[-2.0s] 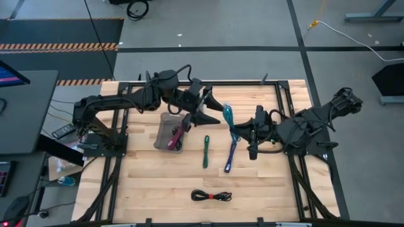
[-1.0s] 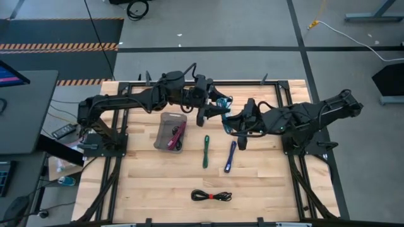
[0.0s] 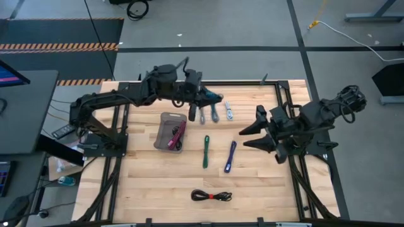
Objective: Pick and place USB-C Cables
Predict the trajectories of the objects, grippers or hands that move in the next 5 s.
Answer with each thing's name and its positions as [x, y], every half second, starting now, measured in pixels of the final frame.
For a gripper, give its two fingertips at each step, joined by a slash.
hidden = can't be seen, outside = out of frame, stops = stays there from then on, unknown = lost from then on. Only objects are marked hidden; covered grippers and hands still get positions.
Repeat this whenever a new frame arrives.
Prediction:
teal coiled cable: [213, 106] [190, 117] [170, 128] [171, 133] [173, 136] stops
robot's left gripper: [220, 100]/[220, 101] [188, 118]/[188, 119] [184, 117]/[185, 117] [181, 125]/[182, 125] [181, 126]/[181, 126] [180, 125]/[183, 127] [190, 118]/[194, 120] [202, 105]/[204, 110] [200, 118]/[202, 124] stops
robot's right gripper: [243, 142]/[239, 132] [244, 139]/[241, 129] [243, 138]/[240, 129] [243, 143]/[241, 133] [244, 143]/[241, 134] [243, 142]/[241, 133] [243, 142]/[241, 133] [234, 150]/[234, 143] [231, 179]/[232, 172] [225, 199]/[227, 193] [227, 201]/[229, 194]

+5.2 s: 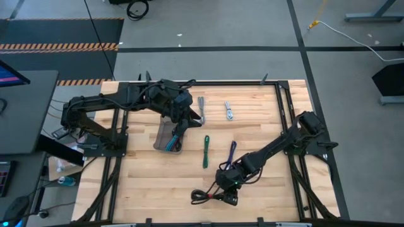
black cable with red tie: [211, 196] [211, 196] [210, 196] [209, 186] [212, 144] [223, 124] [227, 113] [229, 106] [226, 109] [224, 115] [223, 119]
robot's left gripper: [200, 119]/[201, 126] [200, 119]/[201, 126] [200, 119]/[201, 125] [200, 119]/[201, 125] [204, 107]/[206, 113] [206, 92]/[207, 98] [209, 98]/[208, 104] [211, 96]/[211, 103] [215, 92]/[213, 99] [212, 100]/[212, 107] [212, 98]/[212, 105]
robot's right gripper: [226, 198]/[228, 191] [228, 198]/[229, 191] [225, 197]/[226, 191] [225, 192]/[225, 191] [232, 148]/[232, 148] [249, 132]/[249, 132] [255, 120]/[255, 120] [251, 117]/[251, 117] [248, 118]/[248, 118] [246, 120]/[246, 120] [245, 123]/[245, 123]

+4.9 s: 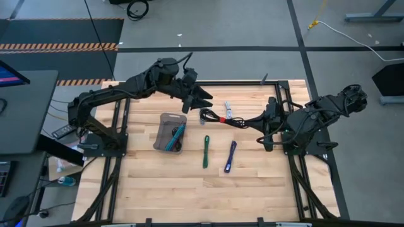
black cable with red tie: [223, 119] [223, 116] [225, 119] [226, 118] [226, 116] [212, 117] [194, 119] [176, 120] [172, 133] stops
robot's left gripper: [212, 98]/[212, 105] [211, 105]/[211, 112] [212, 116]/[211, 123] [213, 118]/[213, 121] [214, 117]/[214, 117] [210, 117]/[210, 117] [179, 109]/[180, 110] [170, 127]/[170, 127] [167, 140]/[168, 140] [169, 138]/[169, 138] [173, 142]/[174, 142]
robot's right gripper: [245, 123]/[245, 123] [246, 118]/[246, 118] [247, 117]/[247, 117] [247, 117]/[247, 117] [245, 117]/[246, 114] [245, 118]/[246, 107] [247, 117]/[248, 107] [247, 119]/[249, 109] [247, 122]/[249, 111] [248, 126]/[248, 115] [248, 126]/[248, 115]

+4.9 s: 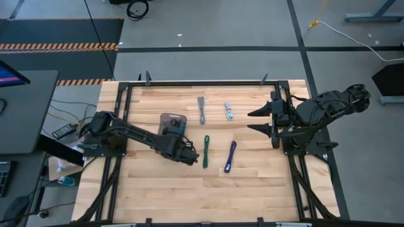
robot's left gripper: [173, 142]/[174, 142] [171, 140]/[176, 142] [165, 117]/[173, 119] [162, 93]/[171, 98] [160, 88]/[168, 93] [155, 84]/[163, 90] stops
robot's right gripper: [248, 126]/[248, 115] [248, 127]/[248, 117] [248, 135]/[246, 126] [242, 145]/[242, 145] [214, 149]/[214, 149] [212, 159]/[212, 158] [227, 162]/[229, 158] [234, 159]/[241, 156] [226, 164]/[234, 162] [225, 160]/[233, 160] [224, 158]/[232, 158]

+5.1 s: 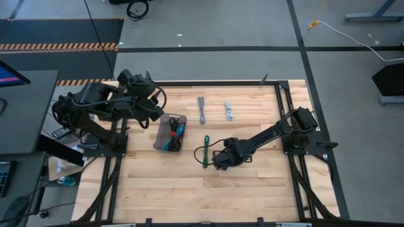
dark blue coiled cable: [230, 157] [230, 156] [228, 149] [225, 124] [231, 124] [238, 125] [240, 121] [240, 117] [239, 115] [238, 114] [234, 109]
robot's left gripper: [154, 82]/[160, 90] [154, 82]/[160, 90] [154, 83]/[161, 91] [172, 94]/[177, 103] [200, 95]/[206, 104] [216, 103]/[219, 112] [223, 109]/[226, 120] [231, 111]/[233, 122] [235, 104]/[238, 114] [237, 105]/[238, 106] [237, 103]/[237, 104]
robot's right gripper: [225, 158]/[232, 158] [229, 159]/[231, 159] [224, 154]/[225, 154] [226, 129]/[227, 129] [232, 130]/[233, 129] [243, 131]/[243, 130] [244, 127]/[245, 126] [242, 121]/[243, 120] [241, 121]/[241, 120] [241, 121]/[242, 119] [237, 128]/[241, 116]

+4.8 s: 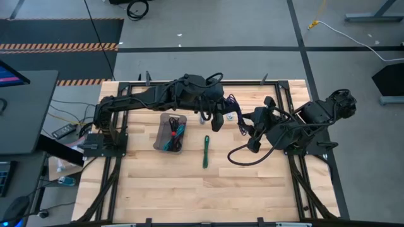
dark blue coiled cable: [237, 114] [228, 102] hidden [179, 129] [177, 128] [171, 132] [167, 139] stops
robot's left gripper: [237, 104]/[237, 105] [226, 98]/[227, 98] [186, 116]/[187, 117] [182, 118]/[183, 119] [181, 118]/[181, 118] [170, 117]/[170, 118] [169, 136]/[169, 136] [170, 122]/[171, 123] [163, 129]/[164, 129] [168, 131]/[170, 133] [171, 123]/[175, 127]
robot's right gripper: [238, 125]/[241, 118] [238, 129]/[242, 114] [251, 126]/[252, 111] [250, 130]/[251, 115] [251, 130]/[252, 115] [251, 129]/[252, 115] [249, 127]/[251, 113] [246, 128]/[248, 114] [243, 128]/[245, 115] stops

